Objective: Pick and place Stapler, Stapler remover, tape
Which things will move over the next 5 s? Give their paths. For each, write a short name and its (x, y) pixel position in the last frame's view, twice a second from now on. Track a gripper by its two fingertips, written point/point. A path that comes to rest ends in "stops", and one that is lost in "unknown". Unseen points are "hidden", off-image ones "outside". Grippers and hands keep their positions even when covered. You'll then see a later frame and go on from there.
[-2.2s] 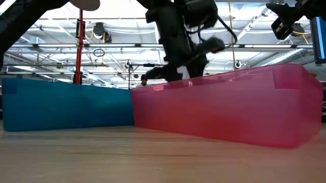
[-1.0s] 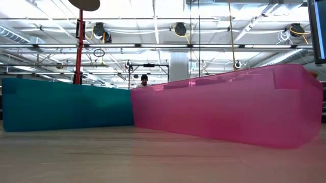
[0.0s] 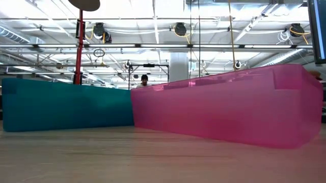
robot's left gripper: outside outside (83, 21)/(83, 21) (70, 34)/(70, 34) (61, 40)/(60, 37) (60, 41)/(59, 39) (59, 42)/(59, 40) (56, 42)/(56, 40) stops
robot's right gripper: outside outside outside outside outside outside outside outside (248, 70)/(248, 70) (243, 90)/(242, 91) (251, 108)/(249, 108)

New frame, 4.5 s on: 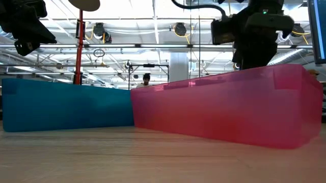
robot's right gripper: (243, 90)/(242, 91) (251, 108)/(249, 108) (245, 73)/(242, 78) outside outside outside outside outside outside outside (279, 49)/(278, 50)

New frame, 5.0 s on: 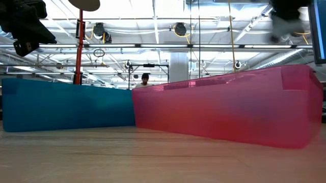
grey stapler: (284, 27) (196, 42) (170, 72) hidden hidden hidden hidden hidden hidden hidden hidden
robot's left gripper: (56, 42)/(56, 40) (57, 41)/(57, 39) (68, 24)/(67, 21) (79, 37)/(80, 35) (91, 58)/(92, 56) (94, 65)/(95, 64) (92, 86)/(93, 85) (91, 94)/(92, 94) (90, 99)/(91, 99) (94, 97)/(95, 96) (95, 96)/(96, 95)
robot's right gripper: (279, 49)/(278, 50) (179, 31)/(180, 32) (166, 77)/(167, 78) (162, 95)/(164, 96) (162, 97)/(165, 99) (156, 76)/(159, 80) (164, 32)/(166, 37) (169, 28)/(171, 32) (170, 29)/(172, 33) (170, 29)/(172, 33) (172, 33)/(173, 36)

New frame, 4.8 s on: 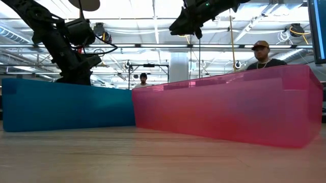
robot's left gripper: (94, 97)/(95, 96) (95, 96)/(96, 95) (100, 93)/(101, 92) (97, 95)/(98, 94) (93, 97)/(98, 94) (89, 110)/(98, 108) (91, 117)/(94, 117) (92, 118)/(92, 118) (92, 116)/(92, 116) (94, 113)/(94, 113) (99, 105)/(104, 103)
robot's right gripper: (170, 29)/(172, 33) (182, 35)/(184, 38) (214, 26)/(214, 30) (224, 26)/(224, 31) stops

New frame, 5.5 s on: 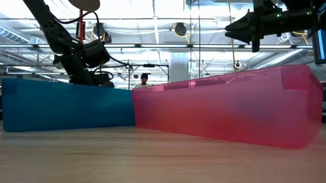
robot's left gripper: (98, 119)/(103, 118) (99, 121)/(100, 121) (94, 106)/(95, 106) (121, 61)/(122, 61) (156, 80)/(157, 80) (156, 112)/(158, 112) (155, 104)/(160, 103) (127, 42)/(130, 36) (83, 15)/(79, 3) (58, 19)/(50, 8) (72, 38)/(66, 28)
robot's right gripper: (224, 29)/(225, 33) (224, 29)/(225, 33) (224, 29)/(225, 33) (224, 29)/(225, 33) (224, 29)/(225, 33) (224, 29)/(225, 34) (224, 29)/(225, 33) (225, 35)/(225, 40) (227, 34)/(226, 40) (243, 29)/(242, 35) (252, 43)/(250, 48)

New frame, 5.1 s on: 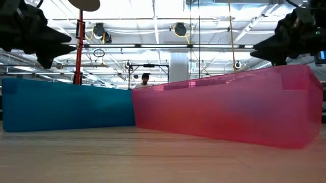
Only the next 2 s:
robot's left gripper: (75, 42)/(70, 32) (78, 50)/(76, 43) (79, 51)/(77, 43) (79, 48)/(77, 42) (77, 40)/(71, 33)
robot's right gripper: (252, 47)/(251, 53) (250, 54)/(249, 59) (246, 58)/(244, 62) stops

